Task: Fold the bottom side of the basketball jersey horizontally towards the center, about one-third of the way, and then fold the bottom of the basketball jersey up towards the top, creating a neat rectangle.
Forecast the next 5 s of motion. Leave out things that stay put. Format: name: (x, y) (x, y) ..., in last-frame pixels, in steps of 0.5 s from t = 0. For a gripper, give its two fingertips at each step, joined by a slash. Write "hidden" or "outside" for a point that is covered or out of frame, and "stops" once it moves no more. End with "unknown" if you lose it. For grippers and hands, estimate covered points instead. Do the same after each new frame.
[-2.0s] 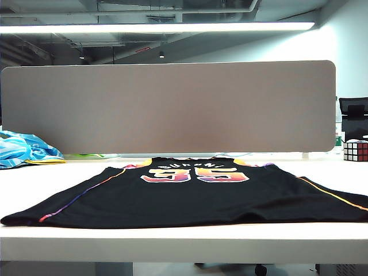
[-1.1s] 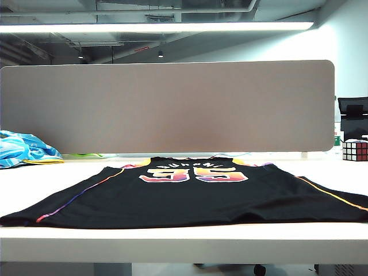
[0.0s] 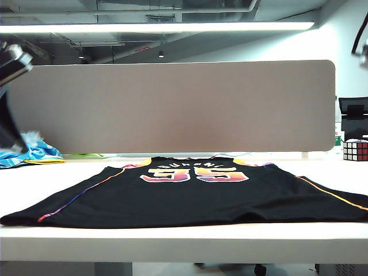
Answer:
black basketball jersey: (193, 193) (193, 193) (193, 193) (193, 193) (193, 193) (193, 193) (190, 194) (183, 198) (187, 162) (186, 168) (187, 184)
robot's left gripper: (24, 148)/(27, 146) outside/(7, 182) outside/(19, 186) (13, 218)/(36, 200) (28, 222)/(48, 204) (32, 220)/(51, 201) (38, 213)/(41, 209) (22, 138)/(25, 134) (41, 79)/(44, 76) (92, 115)/(95, 114) (52, 136)/(79, 131)
robot's right gripper: outside outside outside (361, 179)/outside (351, 196)/outside (350, 199)/outside (347, 197)/(347, 198) outside (342, 65)/(342, 66) (293, 107)/(294, 108) (291, 99)/(318, 116)

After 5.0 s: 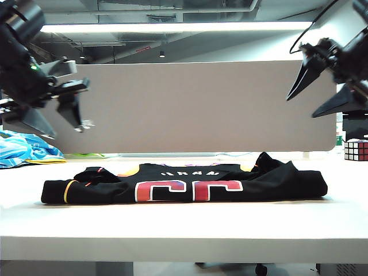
black basketball jersey: (187, 184) (187, 184) (187, 184) (187, 184) (186, 184) (185, 178) (184, 144) (185, 163) (182, 181) stops
robot's left gripper: (55, 136)/(83, 131) (26, 171)/(58, 163) (22, 190)/(54, 180) (31, 204)/(63, 192) (50, 202)/(79, 188) (60, 202)/(64, 200) outside (70, 128)/(73, 127) (62, 123)/(86, 115) (30, 28)/(39, 23) outside
robot's right gripper: (289, 100)/(315, 116) (312, 125)/(345, 144) (315, 165)/(350, 189) (302, 170)/(334, 195) (290, 182)/(307, 197) (295, 182)/(296, 183) (347, 79)/(347, 80) (296, 115)/(296, 115) (270, 91)/(294, 112) (312, 26)/(317, 31) outside

